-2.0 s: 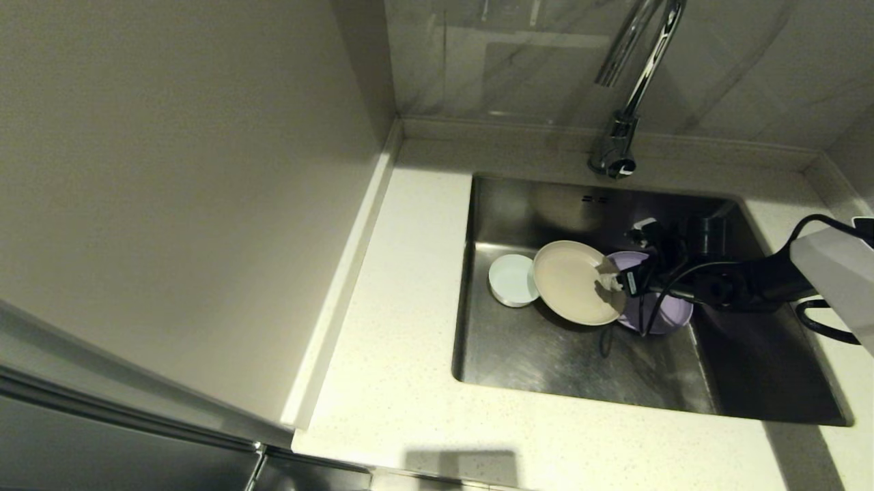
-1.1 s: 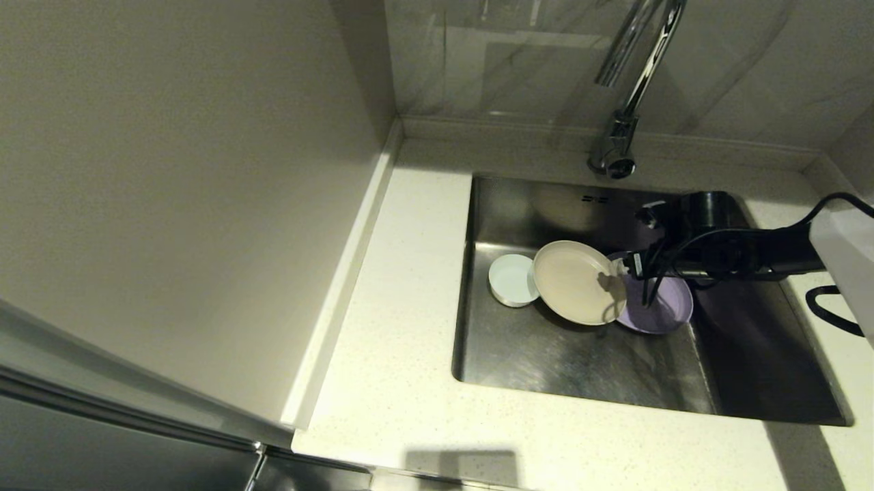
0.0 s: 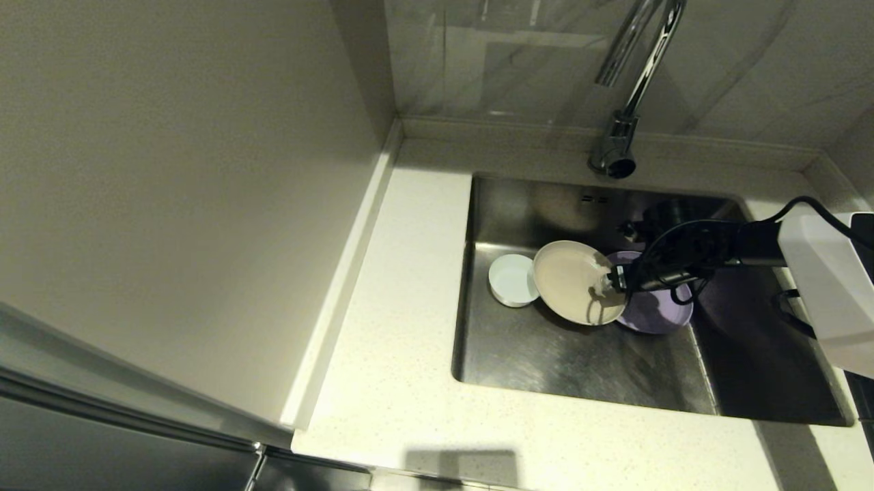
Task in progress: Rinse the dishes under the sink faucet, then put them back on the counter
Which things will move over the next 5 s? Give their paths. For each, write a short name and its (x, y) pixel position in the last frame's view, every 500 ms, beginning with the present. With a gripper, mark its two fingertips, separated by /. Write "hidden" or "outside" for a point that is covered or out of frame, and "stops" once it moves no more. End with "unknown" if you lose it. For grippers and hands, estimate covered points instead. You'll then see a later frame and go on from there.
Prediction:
beige plate: (579, 282) (578, 287) (580, 290) (583, 292) (586, 294) (587, 295) (587, 295) (587, 295) (587, 294) (586, 292) (649, 257)
robot's right gripper: (600, 290)/(640, 287) (612, 293)/(625, 292) (631, 288)/(632, 288) (650, 277)/(651, 277) (665, 267)/(666, 267) (658, 280)/(668, 280) (631, 280)/(663, 277) (614, 282)/(651, 279) (616, 291)/(639, 289) (629, 289)/(630, 289) (664, 272)/(665, 272)

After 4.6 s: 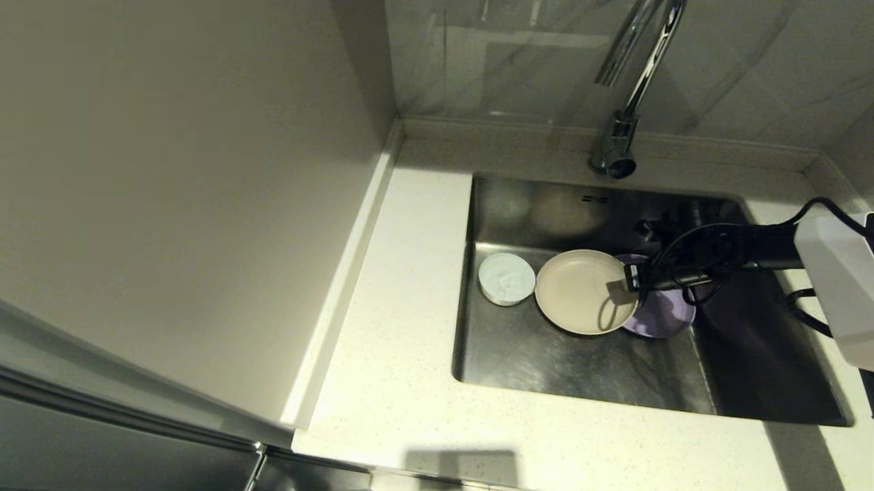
beige plate: (586, 292) (665, 248) (745, 204) (805, 171) (790, 182) (777, 191) (770, 196) stops
robot's right gripper: (632, 287)/(633, 287) (680, 266)/(681, 266) (849, 173)/(851, 173) outside (862, 172)/(864, 172) (830, 205)/(832, 205) (811, 208)/(834, 205) (815, 176)/(868, 172) (800, 177)/(857, 178) (726, 295)/(787, 296) (675, 318)/(719, 298)

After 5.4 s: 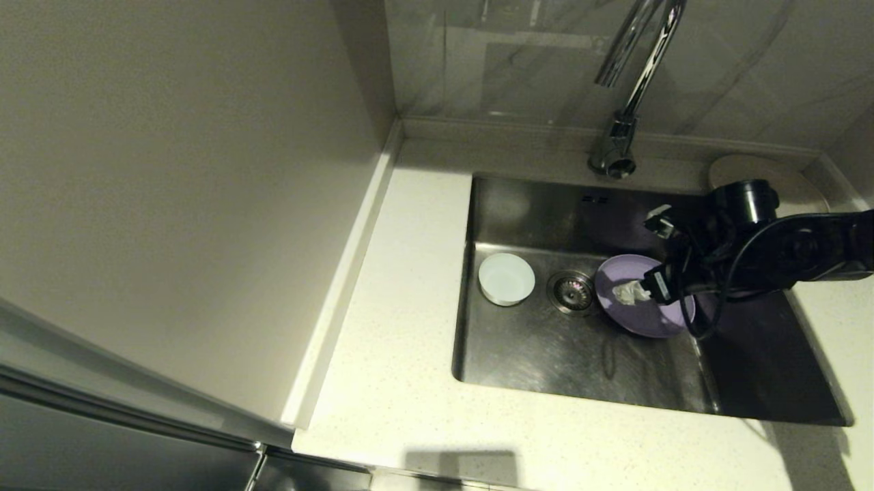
robot's right gripper: (619, 296)/(658, 276) (596, 293)/(633, 273) (585, 301)/(621, 282) (584, 291)/(620, 274) (590, 287)/(612, 276) (600, 288)/(601, 287) (605, 278)/(606, 278) (615, 274)/(616, 273) (598, 286)/(620, 273) (585, 301)/(616, 284) (580, 296)/(614, 279)

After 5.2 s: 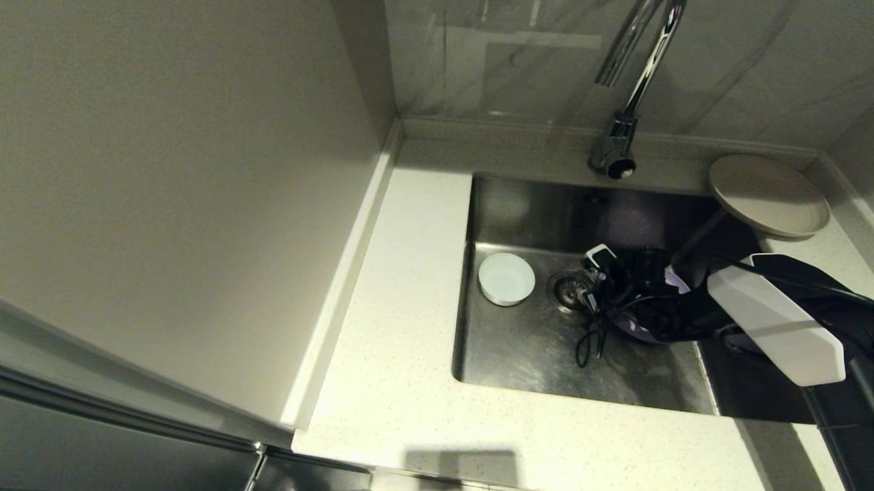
purple plate: (646, 300) (650, 294) (654, 293) (662, 289) (665, 269) (696, 302) (737, 340) (775, 362) (804, 356) (833, 350) (861, 345)
robot's right gripper: (581, 294)/(610, 280) (597, 287)/(603, 285) (605, 285)/(608, 284) (619, 294)/(621, 292) (618, 238)/(620, 238) (643, 274)/(646, 274) (676, 290)/(678, 290) (712, 346)/(715, 344) (763, 381)/(766, 378) (827, 387)/(832, 383) (850, 361)/(855, 359)

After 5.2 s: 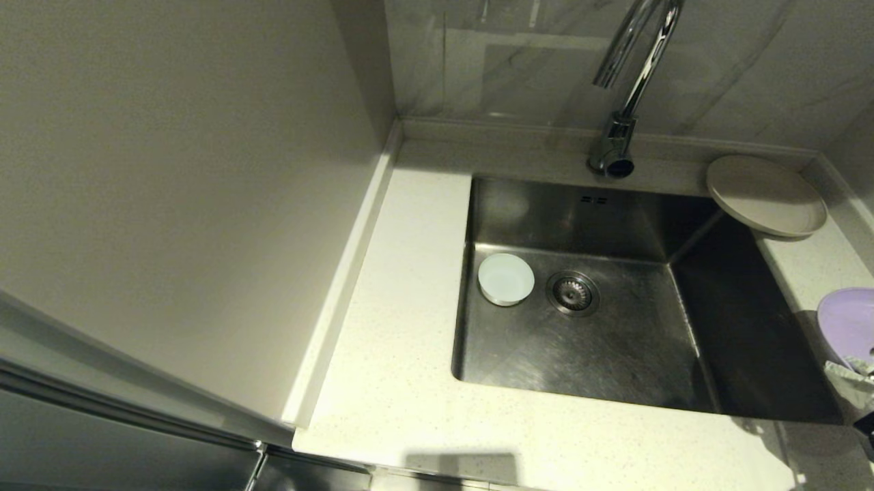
purple plate: (873, 342) (857, 328) (841, 313) (841, 311) (849, 316) stops
robot's right gripper: (831, 368)/(836, 366) (793, 355)/(797, 353) (770, 306)/(774, 305) (775, 303)/(779, 301) (773, 306)/(801, 297) (770, 285)/(828, 269) (775, 130)/(849, 104) (776, 220)/(833, 202) (772, 379)/(815, 352) (610, 319)/(661, 305) (531, 279)/(582, 272)

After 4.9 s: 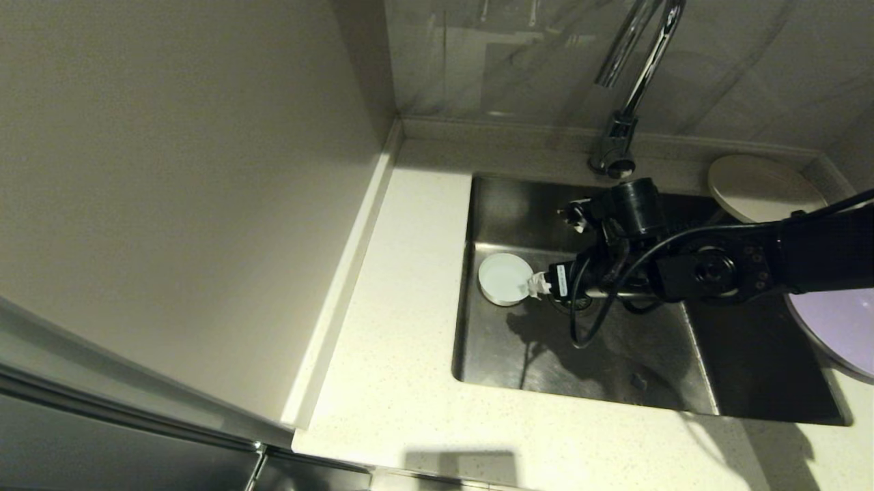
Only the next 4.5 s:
purple plate: (851, 316) (851, 316) (851, 316) (851, 316) (851, 316) (851, 316) (851, 316) (853, 319) (859, 328) (863, 334)
small white bowl: (505, 278) (505, 278) (505, 278) (505, 278) (506, 280) (528, 282) (602, 274) (666, 267) (685, 269) (698, 270)
robot's right gripper: (534, 285)/(585, 277) (530, 270)/(578, 266) (516, 272)/(560, 270) (508, 289)/(550, 286) (518, 294)/(537, 291) (551, 277)/(552, 277) (628, 282)/(630, 282) (702, 243)/(703, 242) (734, 238)/(737, 237) (708, 254)/(710, 253)

